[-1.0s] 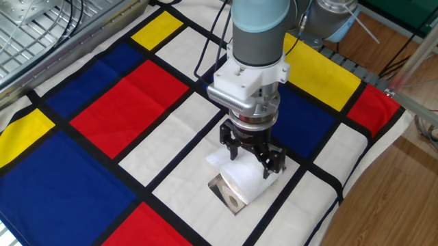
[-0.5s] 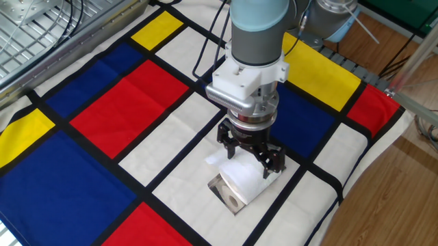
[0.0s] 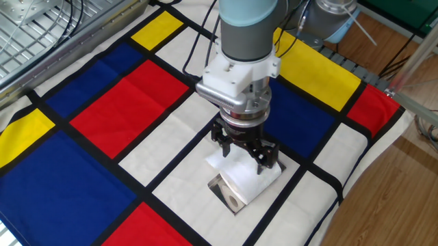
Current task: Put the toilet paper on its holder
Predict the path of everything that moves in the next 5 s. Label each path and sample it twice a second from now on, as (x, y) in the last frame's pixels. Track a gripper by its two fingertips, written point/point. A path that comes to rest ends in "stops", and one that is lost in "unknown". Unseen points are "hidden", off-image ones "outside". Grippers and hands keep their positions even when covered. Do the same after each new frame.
black two-finger gripper: (225, 155)/(259, 174) (225, 154)/(249, 166) (230, 153)/(238, 158) (230, 152)/(233, 154) (226, 150)/(229, 152) (214, 142)/(217, 144) (199, 134)/(202, 136) (192, 134)/(196, 136) (186, 136)/(190, 138) (182, 138)/(185, 140) (177, 140)/(180, 142)

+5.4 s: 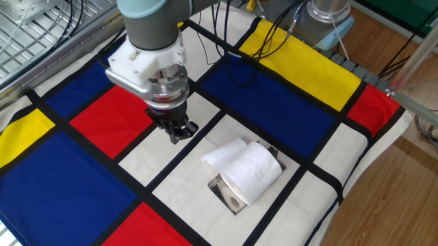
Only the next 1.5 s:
black two-finger gripper: (172, 142)/(175, 143) (167, 143)/(170, 145) (163, 145)/(166, 147) (153, 144)/(156, 146)

